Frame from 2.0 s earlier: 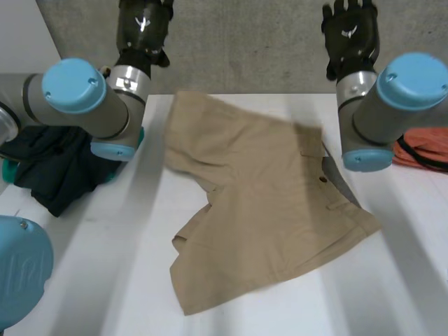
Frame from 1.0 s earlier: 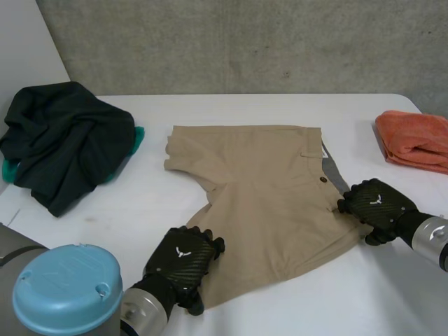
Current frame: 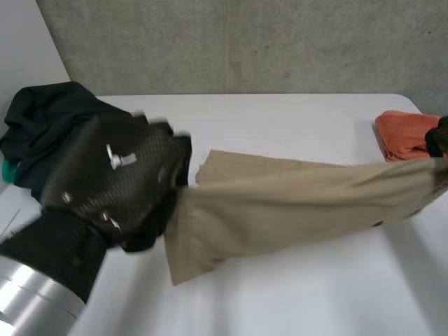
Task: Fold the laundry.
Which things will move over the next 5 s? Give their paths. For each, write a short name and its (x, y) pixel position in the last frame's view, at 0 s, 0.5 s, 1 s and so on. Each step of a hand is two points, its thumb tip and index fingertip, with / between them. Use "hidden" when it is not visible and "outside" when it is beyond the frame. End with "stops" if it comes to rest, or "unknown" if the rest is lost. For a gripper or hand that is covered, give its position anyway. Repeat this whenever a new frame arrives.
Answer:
khaki shorts: (287, 204) (291, 192) (293, 192) (302, 198) (300, 204) (287, 210) (274, 216) (271, 216) (269, 214) (275, 201) (326, 171)
left robot hand: (167, 228)/(184, 178) (193, 166)/(206, 132) (208, 137)/(224, 88) (207, 152)/(224, 84) (215, 179)/(229, 110) (232, 204)/(243, 140) (249, 228)/(258, 169) (247, 189)/(272, 121) (282, 177)/(340, 101) (279, 178)/(337, 102) (276, 166)/(333, 86)
right robot hand: (442, 167)/(430, 150) (396, 162)/(381, 138) (382, 189)/(361, 146) (404, 209)/(388, 174) (394, 211)/(381, 183) (356, 216)/(340, 175) (317, 220)/(298, 167) (325, 219)/(300, 161) (293, 254)/(267, 196) (299, 226)/(284, 190) (351, 194)/(341, 161)

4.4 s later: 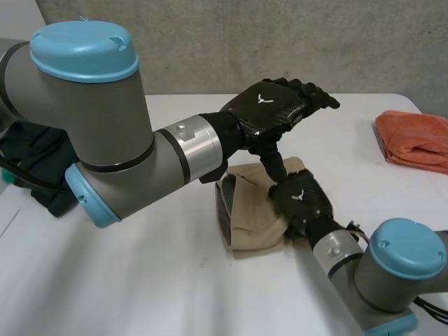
khaki shorts: (265, 207) (315, 177) (366, 147) (417, 116) (420, 121) (422, 127) stops
dark navy shorts: (67, 144) (67, 144) (67, 144) (67, 144) (67, 144) (67, 144) (77, 136) (141, 126) (245, 203) (261, 174) (277, 146)
left robot hand: (280, 180)/(338, 106) (277, 168)/(334, 90) (274, 157)/(329, 73) (271, 145)/(325, 57) (187, 121)/(223, 54) (102, 97)/(121, 50) (85, 112)/(92, 93) (163, 67)/(174, 39) (229, 162)/(258, 121) (207, 131)/(227, 97) (185, 100)/(196, 73)
right robot hand: (288, 232)/(273, 196) (340, 200)/(329, 167) (392, 168)/(386, 138) (444, 136)/(442, 108) (392, 149)/(379, 107) (341, 162)/(315, 106) (329, 198)/(296, 139) (350, 187)/(321, 125) (351, 182)/(325, 123) (324, 150)/(304, 104) (298, 118)/(283, 86)

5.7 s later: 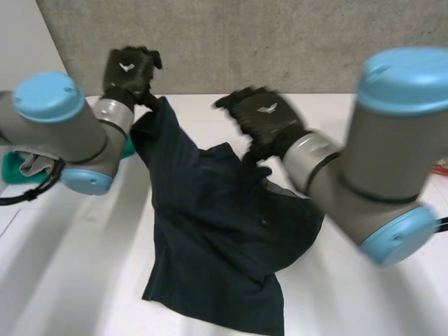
dark navy shorts: (221, 228) (221, 228) (219, 227) (215, 210) (231, 196) (261, 189) (260, 201) (258, 204) (258, 205) (260, 206) (274, 206)
left robot hand: (155, 106)/(160, 65) (170, 220)/(182, 154) (225, 312)/(262, 253) (255, 278)/(287, 232) (231, 190)/(246, 156) (180, 105)/(185, 77) (151, 80)/(148, 21) (203, 226)/(220, 162) (238, 316)/(274, 272) (227, 305)/(255, 271) (181, 246)/(198, 208)
right robot hand: (246, 161)/(216, 104) (333, 213)/(293, 174) (314, 222)/(286, 196) (316, 208)/(295, 183) (321, 165)/(306, 141) (324, 106)/(316, 85) (309, 104)/(298, 47) (367, 198)/(334, 150) (357, 246)/(330, 209) (359, 235)/(338, 203) (378, 227)/(357, 195)

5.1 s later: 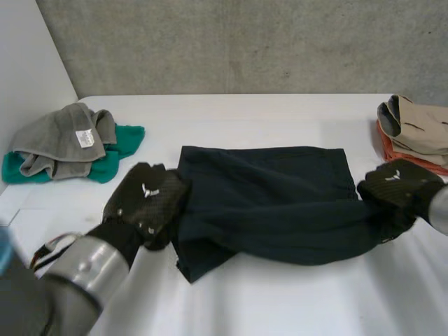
dark navy shorts: (277, 207) (273, 194) (269, 181) (274, 176) (272, 174) (257, 176) (254, 183) (251, 184) (248, 181) stops
left robot hand: (171, 234)/(187, 196) (174, 200)/(191, 152) (177, 166)/(194, 108) (187, 165)/(206, 103) (187, 172)/(207, 106) (188, 146)/(204, 74) (209, 144)/(222, 76) (218, 207)/(225, 154) (234, 186)/(260, 127) (250, 166)/(294, 100) (257, 159)/(307, 90)
right robot hand: (382, 225)/(361, 193) (374, 211)/(354, 171) (366, 196)/(346, 149) (369, 186)/(353, 147) (315, 181)/(310, 150) (249, 167)/(243, 122) (287, 163)/(268, 106) (295, 195)/(283, 146) (282, 195)/(270, 150) (268, 194)/(256, 154) (268, 201)/(253, 161)

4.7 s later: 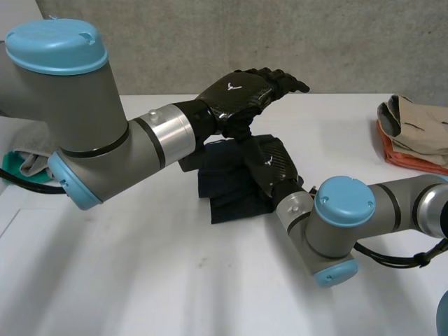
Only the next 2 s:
dark navy shorts: (245, 178) (247, 180) (246, 179) (265, 132) (372, 110)
left robot hand: (256, 158)/(307, 90) (257, 160)/(306, 90) (257, 161)/(306, 90) (254, 151)/(303, 74) (254, 141)/(302, 59)
right robot hand: (263, 194)/(251, 155) (271, 205)/(254, 165) (273, 205)/(257, 166) (291, 144)/(280, 108) outside

